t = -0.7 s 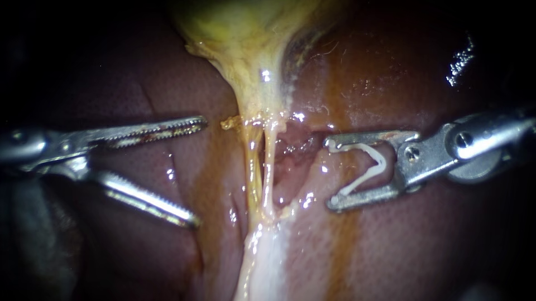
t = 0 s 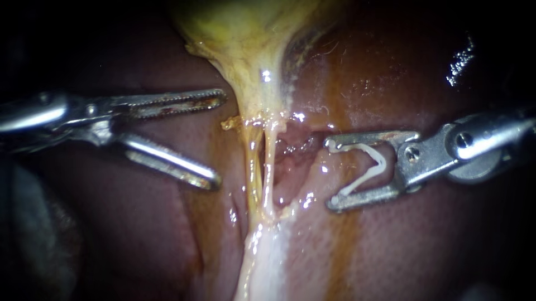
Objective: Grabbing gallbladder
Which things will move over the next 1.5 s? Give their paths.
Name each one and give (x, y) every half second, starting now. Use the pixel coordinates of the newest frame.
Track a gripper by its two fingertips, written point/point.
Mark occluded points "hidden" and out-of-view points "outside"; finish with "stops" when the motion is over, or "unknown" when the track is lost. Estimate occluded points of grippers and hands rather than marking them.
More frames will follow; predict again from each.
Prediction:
left gripper: (224, 96)/(218, 184) (249, 108)/(246, 147) (247, 116)/(246, 135) (236, 113)/(234, 128)

